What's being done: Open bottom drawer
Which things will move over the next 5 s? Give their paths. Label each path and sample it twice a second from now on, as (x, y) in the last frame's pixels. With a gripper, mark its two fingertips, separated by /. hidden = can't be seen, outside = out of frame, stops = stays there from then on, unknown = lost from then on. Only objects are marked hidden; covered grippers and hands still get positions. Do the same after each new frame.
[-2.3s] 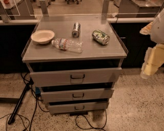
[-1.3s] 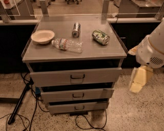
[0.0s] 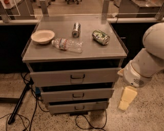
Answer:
robot gripper with yellow fingers: (118, 73)/(120, 111) (112, 80)/(114, 116) (108, 83)/(109, 117) (105, 88)/(104, 121) (100, 93)/(95, 122) (101, 93)/(95, 123) (97, 95)/(93, 123) (92, 97)/(90, 124) (91, 97)/(90, 125) (89, 100)/(88, 126) (89, 102)/(87, 127)

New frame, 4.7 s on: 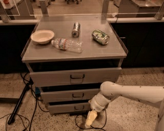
robot gripper with yellow fingers: (89, 101)/(87, 127) (89, 102)/(87, 127) (89, 106)/(87, 130) (89, 106)/(84, 128) (87, 104)/(81, 125) (88, 104)/(81, 126) (88, 104)/(82, 125) (89, 103)/(83, 124) (89, 103)/(82, 122) (88, 102)/(82, 120) (87, 102)/(81, 119)

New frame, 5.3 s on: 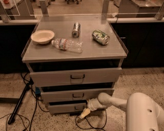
robot gripper with yellow fingers: (87, 101)/(81, 117) (87, 102)/(81, 119) (87, 102)/(81, 120) (87, 103)/(82, 122) (88, 105)/(85, 124) (88, 106)/(85, 126) (87, 106)/(83, 125) (87, 105)/(82, 123) (87, 104)/(82, 122) (86, 104)/(81, 122) (86, 105)/(81, 123)

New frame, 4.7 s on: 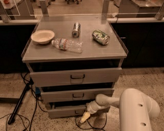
grey drawer with black handle: (78, 110) (78, 110) (79, 112) (79, 113) (79, 114) (79, 114) (79, 114) (79, 114) (79, 114) (79, 115) (79, 118)
robot gripper with yellow fingers: (86, 104)/(81, 122) (86, 105)/(81, 123) (87, 108)/(83, 126) (89, 112)/(87, 129) (94, 116)/(93, 130) (90, 110)/(87, 128) (89, 108)/(85, 127) (88, 110)/(84, 128) (87, 111)/(84, 129) (88, 113)/(86, 130) (91, 119)/(91, 130)

